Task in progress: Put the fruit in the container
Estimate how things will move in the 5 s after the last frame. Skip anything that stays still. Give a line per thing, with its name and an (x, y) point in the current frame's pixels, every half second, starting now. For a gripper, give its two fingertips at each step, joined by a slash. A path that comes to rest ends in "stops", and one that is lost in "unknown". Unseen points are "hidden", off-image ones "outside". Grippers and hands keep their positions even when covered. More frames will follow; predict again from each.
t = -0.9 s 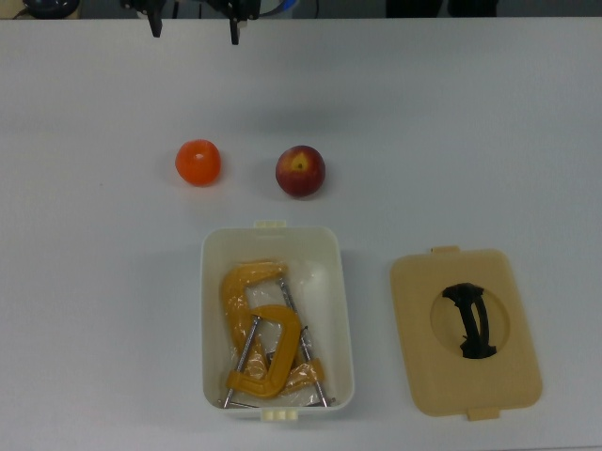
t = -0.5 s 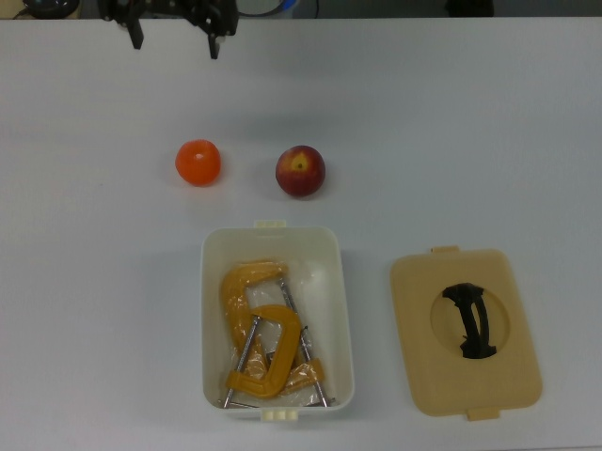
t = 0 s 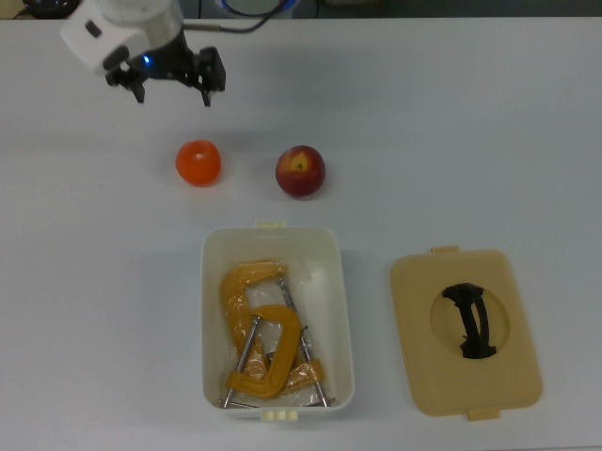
orange: (198, 163) (198, 163) (206, 163) (191, 177) (208, 207) (246, 268) (241, 296) (236, 309) stops
red apple: (300, 171) (300, 171) (300, 171) (300, 171) (300, 171) (300, 171) (300, 171) (300, 171) (300, 171) (299, 172) (287, 182)
gripper: (145, 100)/(206, 103) (167, 146)/(221, 147) (182, 159)/(231, 159) (168, 172)/(216, 175) (178, 202)/(236, 203) (216, 263)/(274, 261) (215, 216)/(284, 219) (265, 153)/(322, 147) (273, 169)/(325, 160) (277, 171)/(323, 163) (257, 168)/(313, 162)

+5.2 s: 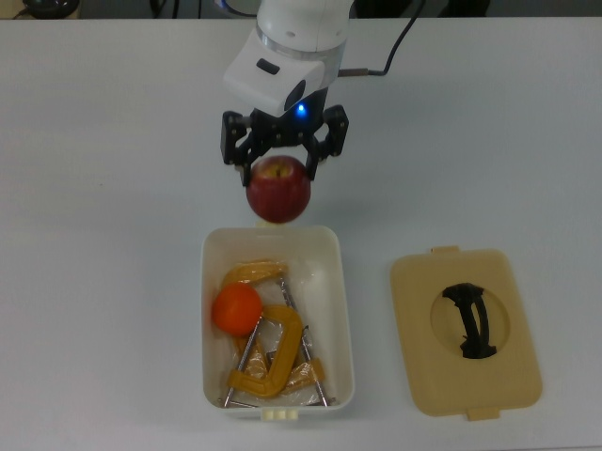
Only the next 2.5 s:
red apple: (278, 189) (279, 265) (307, 287) stops
gripper: (247, 181)/(306, 177) (246, 240)/(312, 238) (228, 186)/(295, 193) (198, 95)/(266, 108) (189, 72)/(258, 82) (195, 60)/(265, 69)

